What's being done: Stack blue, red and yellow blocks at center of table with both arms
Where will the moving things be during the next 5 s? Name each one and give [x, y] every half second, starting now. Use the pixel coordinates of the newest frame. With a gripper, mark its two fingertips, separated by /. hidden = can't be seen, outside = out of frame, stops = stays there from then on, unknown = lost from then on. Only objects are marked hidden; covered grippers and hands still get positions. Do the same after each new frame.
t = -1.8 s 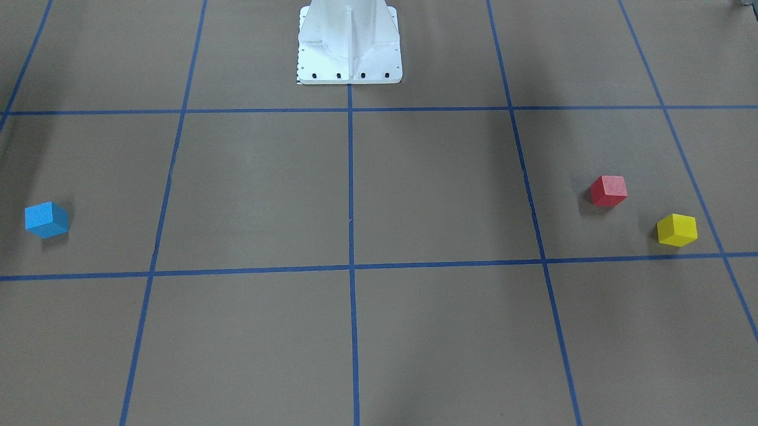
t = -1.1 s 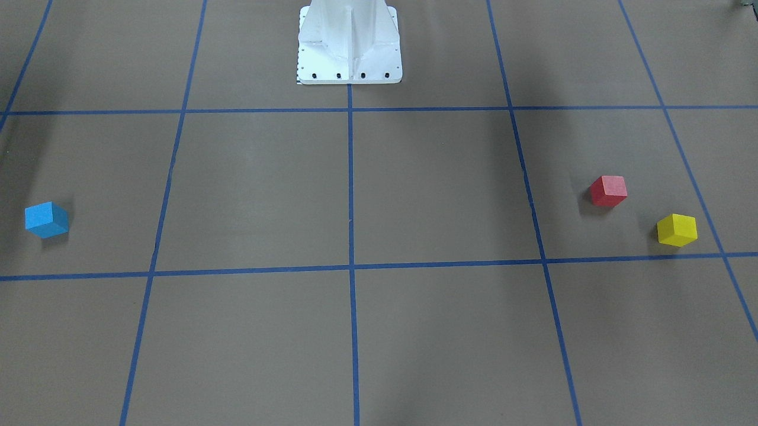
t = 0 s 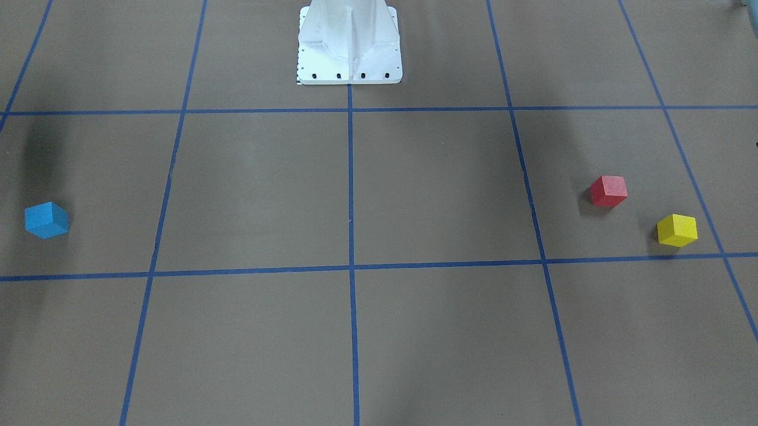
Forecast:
blue block: [46, 219] [46, 219] [47, 219] [48, 220] [50, 220] [130, 242] [231, 236] [335, 226] [354, 212] stops
robot's left gripper: outside outside outside outside outside/[753, 150] outside/[753, 150] outside/[753, 151] outside/[753, 151] outside/[753, 150] outside/[752, 150] outside/[739, 153]
robot's right gripper: outside [50, 215]/[3, 228] [62, 216]/[17, 228] [65, 216]/[23, 227] [67, 219]/[41, 227] [142, 239]/[115, 248] [289, 241]/[261, 245] [351, 222]/[326, 225] [363, 212]/[339, 214] [373, 207]/[336, 209] [357, 208]/[312, 210]

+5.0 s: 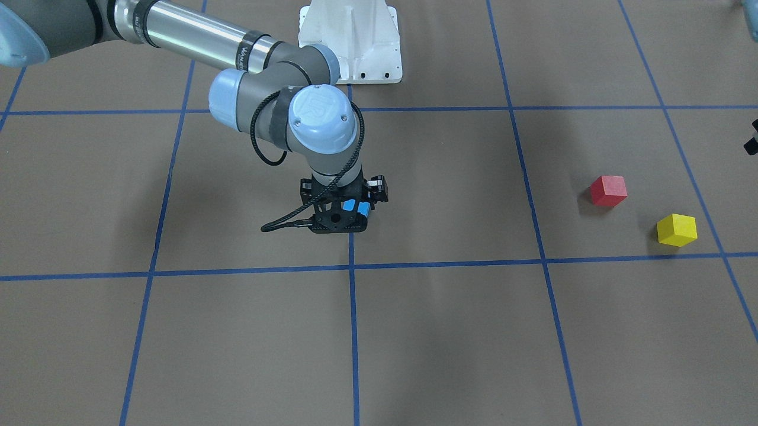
red block: [608, 191] [608, 191] [608, 191] [608, 191] [608, 191] [605, 192] [596, 193] [516, 189] [437, 185] hidden hidden
robot's left gripper: outside/[741, 152] [707, 165]/[664, 165] [654, 182]/[615, 183] [639, 187]/[603, 188] [633, 189]/[597, 189] [623, 190]/[590, 190] [611, 194]/[590, 194] [565, 194]/[540, 196] [462, 186]/[434, 189] [387, 186]/[359, 185] [376, 186]/[349, 182]
robot's right gripper: [360, 208]/[314, 209] [236, 224]/[185, 228] [158, 234]/[104, 241] [146, 235]/[91, 243] [140, 236]/[85, 243] [141, 235]/[86, 242] [144, 234]/[90, 241] [144, 233]/[90, 241] [130, 237]/[75, 244] [100, 239]/[43, 245] [93, 240]/[37, 246]

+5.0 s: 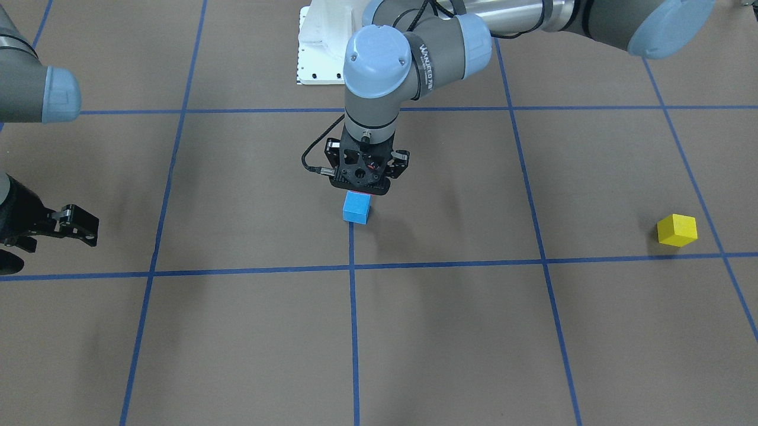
robot's left gripper: [376, 186]/[349, 181] [371, 197]/[346, 192] [371, 200]/[345, 195] [370, 205]/[345, 199] [376, 203]/[333, 195] [427, 207]/[378, 199] [617, 218]/[565, 206] [737, 240]/[685, 226] [740, 244]/[694, 231] [724, 239]/[681, 228] [721, 234]/[679, 225]

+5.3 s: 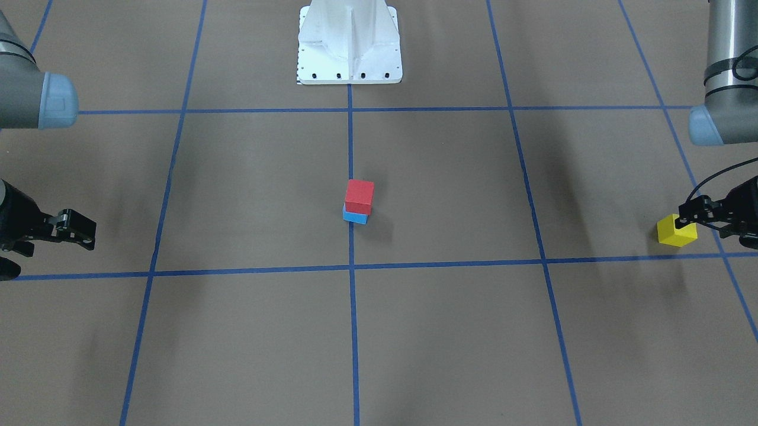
yellow block: [676, 230] [676, 230] [676, 230] [641, 223] [580, 213] [519, 202] hidden hidden [358, 180] stops
robot's left gripper: [720, 234]/[679, 225] [706, 232]/[665, 224] [701, 234]/[661, 226] [688, 236]/[661, 230] [674, 233]/[649, 228] [564, 209]/[535, 207] [413, 184]/[383, 182] [369, 176]/[342, 174] [368, 188]/[342, 187] stops
robot's right gripper: [91, 244]/[34, 250] [90, 244]/[34, 250] [90, 244]/[34, 250] [91, 244]/[34, 250] [91, 243]/[35, 250] [87, 243]/[31, 251] [75, 246]/[18, 253] stops

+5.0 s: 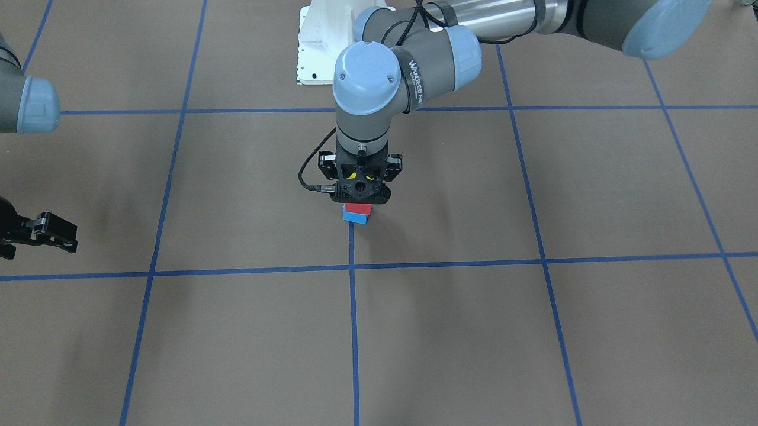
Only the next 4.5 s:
robot's left gripper: [371, 190]/[345, 189] [375, 189]/[339, 187] [386, 189]/[338, 188] [495, 161]/[443, 156] [696, 167]/[637, 161] outside outside outside outside outside
robot's right gripper: [73, 247]/[16, 253] [72, 248]/[16, 253] [70, 247]/[14, 254] [50, 253]/outside outside outside outside outside stops

